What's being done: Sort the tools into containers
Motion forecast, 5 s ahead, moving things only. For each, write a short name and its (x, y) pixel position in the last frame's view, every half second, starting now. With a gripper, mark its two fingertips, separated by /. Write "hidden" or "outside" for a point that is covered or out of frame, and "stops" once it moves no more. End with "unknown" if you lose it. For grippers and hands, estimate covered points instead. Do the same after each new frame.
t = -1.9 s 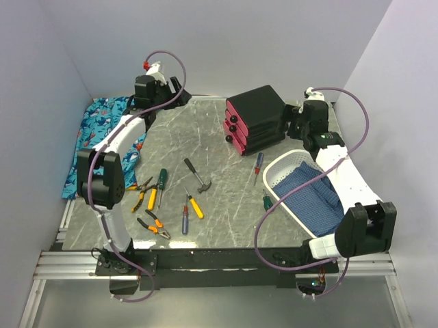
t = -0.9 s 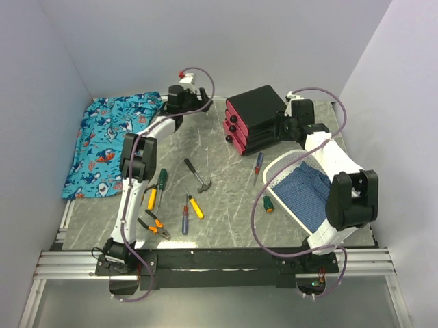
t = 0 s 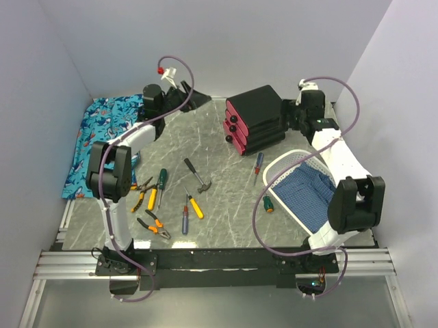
pink drawer: (253, 113) (253, 113) (254, 113) (255, 113) (255, 113) (241, 119) (227, 125) (224, 127) stops
long green screwdriver: (162, 186) (162, 186) (162, 186) (162, 186) (162, 186) (162, 186) (162, 186) (162, 186) (162, 186) (162, 186) (173, 169)
robot's left gripper: (203, 101)/(211, 98) (225, 121)/(230, 118) (234, 119)/(238, 116) (234, 119)/(238, 117) (236, 120)/(238, 119) (219, 125)/(221, 124) (203, 133)/(206, 131) (174, 145)/(184, 142) (154, 167)/(168, 168) (162, 176)/(171, 177) (176, 155)/(180, 155)
robot's right gripper: (282, 121)/(303, 122) (273, 110)/(293, 111) (271, 116)/(290, 116) (268, 116)/(287, 116) stops

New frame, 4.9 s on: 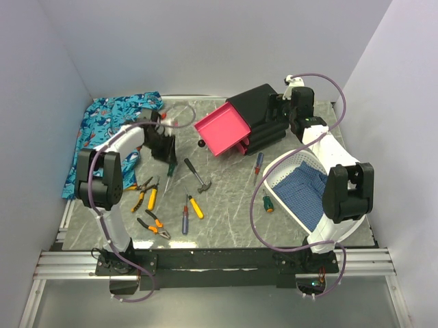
long green screwdriver: (170, 174) (197, 135) (212, 126) (215, 131) (210, 135) stops
blue and red screwdriver: (185, 217) (185, 217) (185, 217) (185, 217) (185, 217) (185, 217) (185, 215) (172, 197) (182, 141) (215, 128) (216, 134)
yellow screwdriver: (194, 204) (194, 204) (194, 204) (194, 204) (194, 204) (194, 204) (194, 204) (231, 204) (249, 202) (245, 203) (245, 204)
robot's left gripper: (172, 163)/(176, 163) (198, 112)/(200, 111) (219, 112)/(222, 111) (208, 122)/(215, 119) (190, 116)/(204, 116) (172, 183)/(186, 190) (177, 204)/(190, 211) (177, 204)/(177, 205) (185, 132)/(185, 132) (217, 119)/(218, 119) (208, 121)/(220, 118)
robot's right gripper: (266, 113)/(285, 113) (267, 115)/(286, 114) (267, 116)/(286, 114) (267, 116)/(287, 114) (267, 116)/(287, 114) (267, 116)/(287, 114) (267, 116)/(286, 114) (267, 116)/(286, 114) (267, 116)/(286, 114) (267, 118)/(287, 116) (268, 137)/(288, 134)

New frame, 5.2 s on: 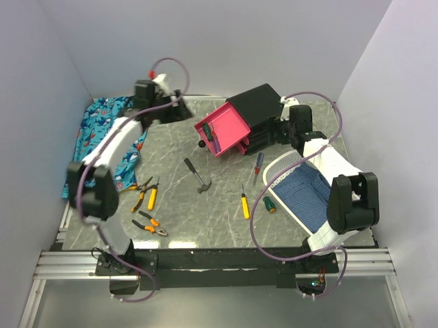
yellow screwdriver: (153, 195) (153, 195) (155, 194) (170, 167) (200, 119) (223, 120) (222, 132) (219, 137) stops
yellow screwdriver: (245, 204) (245, 204) (245, 204) (245, 204) (245, 204) (245, 204) (245, 204) (245, 204) (245, 204) (244, 204) (234, 184)
robot's left gripper: (178, 118)/(193, 116) (149, 178)/(163, 182) (150, 198)/(157, 200) (170, 174)/(171, 174) (202, 122)/(203, 122) (227, 121)/(228, 120) (221, 132)/(233, 129) (159, 104)/(179, 101) (128, 109)/(151, 106) (127, 117)/(150, 114) (130, 110)/(152, 104)
robot's right gripper: (268, 137)/(288, 134) (269, 138)/(288, 134) (269, 139)/(289, 136) (270, 139)/(290, 135) (270, 140)/(290, 136) (272, 140)/(293, 136) (273, 144)/(292, 138) (244, 185)/(259, 178) (238, 210)/(252, 204) (244, 210)/(247, 209) (235, 191)/(237, 189)

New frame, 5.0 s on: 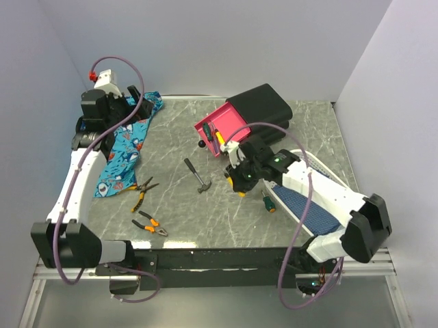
yellow screwdriver: (234, 184) (226, 130) (224, 135) stops
stubby green screwdriver: (268, 203) (268, 203) (268, 203) (268, 203) (268, 203) (268, 203) (268, 203) (268, 203) (258, 186) (236, 141) (232, 131)
white basket with blue cloth: (313, 195) (313, 195) (313, 195) (313, 195) (316, 195) (324, 193) stops
robot's left gripper: (131, 110)/(152, 104) (135, 117)/(155, 110) (130, 115)/(149, 109) (133, 118)/(151, 110) (133, 119)/(152, 111) (133, 119)/(152, 111) (134, 120)/(152, 113) (136, 124)/(154, 116) (137, 118)/(154, 110) (136, 116)/(154, 108) (133, 118)/(152, 112)
robot's right gripper: (234, 189)/(236, 187) (222, 133)/(224, 131) (224, 133)/(234, 126) (247, 170)/(251, 166) (265, 192)/(265, 192) (271, 196)/(278, 190) (262, 205)/(272, 197) (261, 207)/(266, 202) (253, 187)/(254, 187) (225, 131)/(228, 128) (229, 131)/(234, 126)

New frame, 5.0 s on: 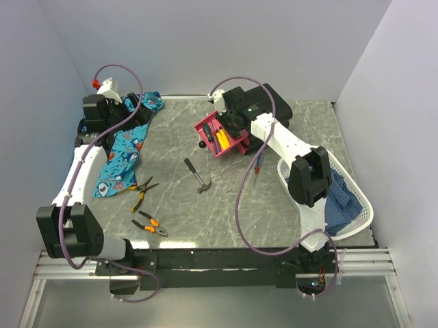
blue and red screwdriver: (258, 167) (258, 167) (258, 167) (258, 167) (258, 167) hidden (251, 184) (244, 195) (243, 197) (238, 182) (224, 123)
robot's left gripper: (134, 118)/(152, 112) (137, 121)/(155, 114) (138, 122)/(155, 115) (134, 128)/(153, 121) (135, 131)/(153, 123) (136, 133)/(153, 124) (135, 126)/(152, 117) (137, 124)/(153, 115) (134, 135)/(152, 126) (132, 133)/(149, 124) (135, 140)/(153, 131)
robot's right gripper: (229, 131)/(233, 128) (240, 135)/(254, 128) (257, 159)/(265, 159) (257, 173)/(264, 174) (252, 174)/(259, 175) (256, 180)/(256, 180) (262, 180)/(262, 180) (246, 196)/(255, 190) (237, 200)/(246, 195) (241, 194)/(241, 194) (222, 116)/(224, 115)

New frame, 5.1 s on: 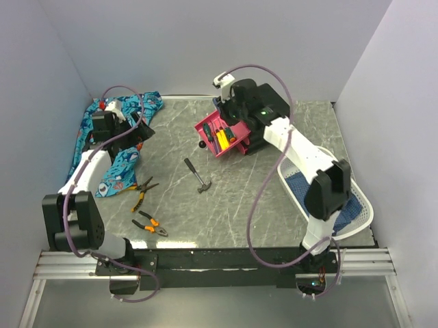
long green screwdriver: (209, 136) (209, 136) (209, 136) (209, 136) (209, 136) (209, 134) (206, 130) (202, 127) stops
blue and red screwdriver: (214, 139) (214, 139) (214, 139) (214, 139) (214, 138) (213, 137) (210, 133) (206, 130) stops
yellow screwdriver: (219, 138) (219, 138) (219, 138) (219, 138) (219, 138) (218, 137) (214, 133) (210, 131) stops
yellow screwdriver: (223, 135) (223, 135) (223, 135) (223, 135) (223, 135) (222, 135) (217, 132) (213, 129) stops
stubby green screwdriver: (229, 133) (229, 133) (229, 133) (229, 135) (228, 134) (227, 134) (223, 131) (220, 129) stops
blue and red screwdriver: (222, 115) (227, 118) (229, 123) (229, 123) (229, 123) (229, 122) (227, 120) stops
robot's left gripper: (136, 141)/(153, 132) (137, 142)/(154, 133) (142, 144)/(159, 136) (169, 149)/(173, 148) (193, 140)/(193, 140) (201, 137)/(201, 137) (205, 133)/(205, 133) (218, 116)/(218, 116) (184, 123)/(184, 123) (195, 127)/(195, 127) (196, 126)/(196, 126)
robot's right gripper: (222, 115)/(224, 114) (229, 116)/(231, 115) (229, 122)/(238, 116) (261, 85)/(264, 84) (301, 90)/(301, 90) (286, 106)/(286, 106) (286, 109)/(286, 109) (278, 116)/(278, 116) (278, 116)/(278, 116) (279, 118)/(279, 118) (280, 120)/(280, 120)

